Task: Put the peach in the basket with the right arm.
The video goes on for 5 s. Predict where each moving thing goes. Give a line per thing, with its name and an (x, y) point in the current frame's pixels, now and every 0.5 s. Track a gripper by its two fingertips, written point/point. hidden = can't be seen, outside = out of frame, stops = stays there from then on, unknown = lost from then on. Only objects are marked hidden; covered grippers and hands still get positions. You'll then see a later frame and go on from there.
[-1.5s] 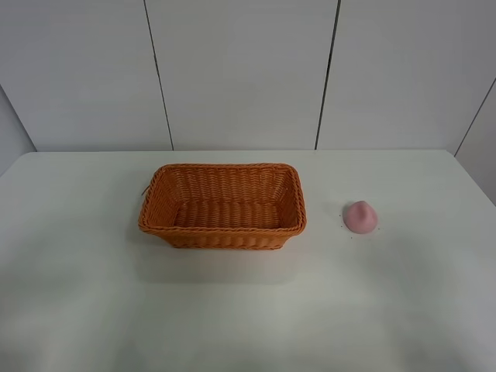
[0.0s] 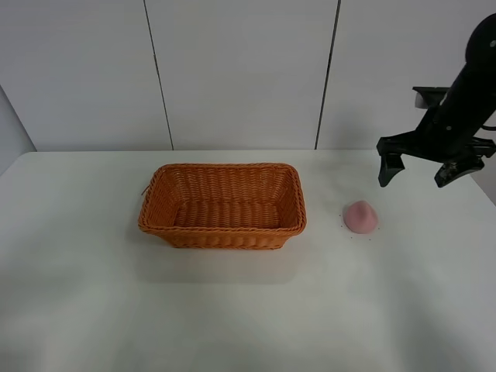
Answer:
pink peach: (360, 217) (360, 217) (360, 217) (360, 217) (372, 185) (383, 152) (354, 126) (250, 161) (228, 207) stops
black robot gripper: (383, 186)/(439, 187) (368, 199)/(421, 199) (354, 212)/(402, 210) (339, 225)/(384, 222) (356, 193)/(387, 186) (375, 159)/(392, 149) (348, 134)/(360, 122) (246, 167)/(254, 155) (212, 212)/(242, 199) (214, 172)/(260, 157) (266, 134)/(314, 126)

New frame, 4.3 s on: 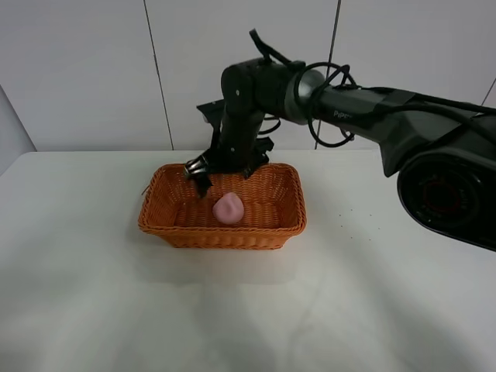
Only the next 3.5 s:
black robot gripper: (202, 197)/(246, 178) (229, 141)/(276, 129) (317, 128)/(365, 126) (360, 120)/(407, 122) (361, 129)/(413, 129) (378, 145)/(436, 145) outside outside

